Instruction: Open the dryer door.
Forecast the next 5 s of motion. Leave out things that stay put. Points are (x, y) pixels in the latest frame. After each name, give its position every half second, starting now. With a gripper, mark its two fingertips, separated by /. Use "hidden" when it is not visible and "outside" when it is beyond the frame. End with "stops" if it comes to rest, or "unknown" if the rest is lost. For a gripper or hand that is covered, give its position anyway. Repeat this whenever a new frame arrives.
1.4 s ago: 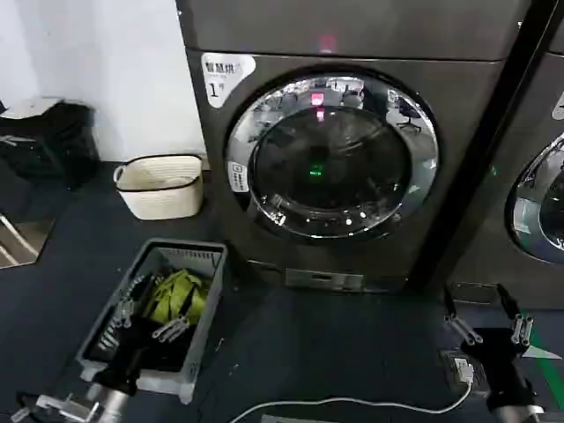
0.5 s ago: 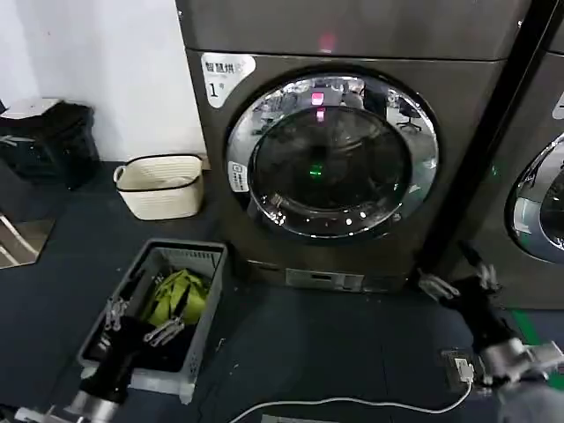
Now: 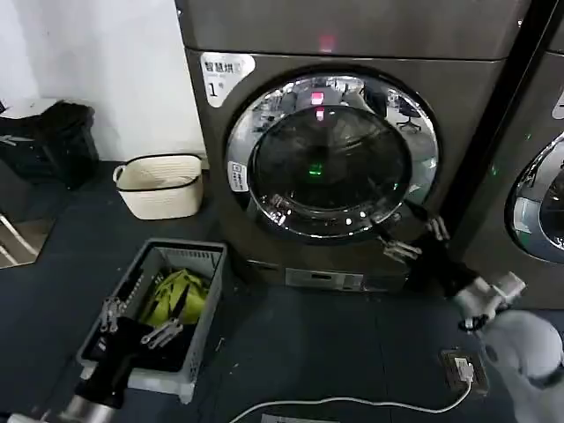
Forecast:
round glass dryer door: (331, 156) (331, 156) (331, 156) (331, 156) (331, 156) (331, 156) (331, 156) (330, 158) (327, 167) (331, 184) (339, 198)
left gripper: (141, 269)/(189, 284) (140, 270)/(189, 284) (140, 270)/(189, 285) (139, 271)/(189, 286) (138, 271)/(188, 286) (137, 269)/(188, 285) (137, 269)/(188, 285) (137, 268)/(187, 285) (129, 263)/(178, 279) (131, 241)/(175, 259) (145, 214)/(182, 232)
right gripper: (370, 219)/(405, 200) (339, 211)/(371, 187) (308, 203)/(338, 174) (281, 197)/(311, 167) (261, 191)/(290, 163) (247, 183)/(273, 158) (234, 185)/(257, 160) (225, 198)/(247, 167) (226, 220)/(247, 184) (244, 260)/(252, 210) (271, 290)/(275, 230)

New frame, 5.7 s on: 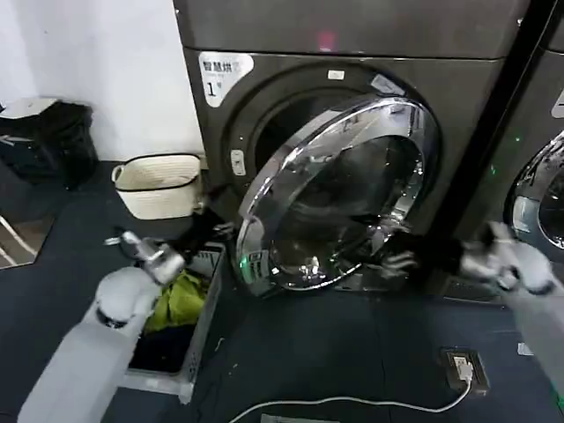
round glass dryer door: (337, 196) (374, 222) (411, 249) (476, 265) (513, 260) (540, 251) (545, 249) stops
left gripper: (227, 185)/(253, 214) (289, 204)/(315, 241) (351, 224)/(378, 269) (414, 249)/(435, 296) (456, 242)/(479, 291) (478, 247)/(503, 291) (399, 242)/(426, 280) (297, 234)/(325, 266) (198, 254)/(217, 276) (164, 261)/(180, 277) (146, 266)/(161, 277)

